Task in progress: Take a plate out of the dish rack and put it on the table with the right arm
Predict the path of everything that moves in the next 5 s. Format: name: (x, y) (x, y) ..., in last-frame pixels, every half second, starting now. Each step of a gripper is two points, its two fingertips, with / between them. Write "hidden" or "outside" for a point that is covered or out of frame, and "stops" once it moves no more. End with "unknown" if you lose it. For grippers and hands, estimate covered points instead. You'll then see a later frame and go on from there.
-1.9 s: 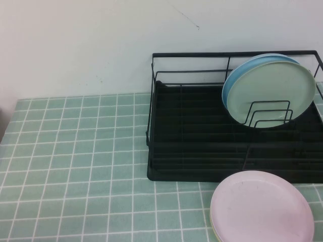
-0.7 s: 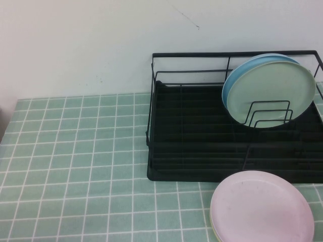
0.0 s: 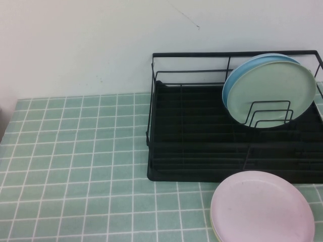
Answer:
robot gripper: outside outside (311, 60)/(319, 50) (303, 72)/(308, 58) (295, 80)/(298, 61) (293, 78)/(296, 59) (294, 77)/(296, 58) (295, 76)/(296, 57) (292, 78)/(293, 60) (291, 74)/(292, 60) (290, 68)/(291, 59)

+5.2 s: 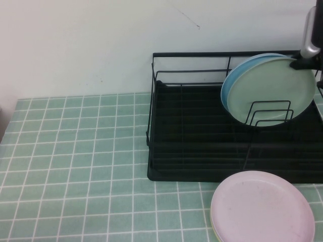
pale green plate: (272, 92) (291, 105) (311, 119) (311, 161) (278, 197) (263, 202) (263, 207) (263, 211) stops
robot gripper: (290, 65)/(291, 58) outside outside outside (306, 190)/(307, 200) (303, 192)/(304, 201) (299, 195)/(300, 204) (299, 195)/(299, 208) outside outside outside

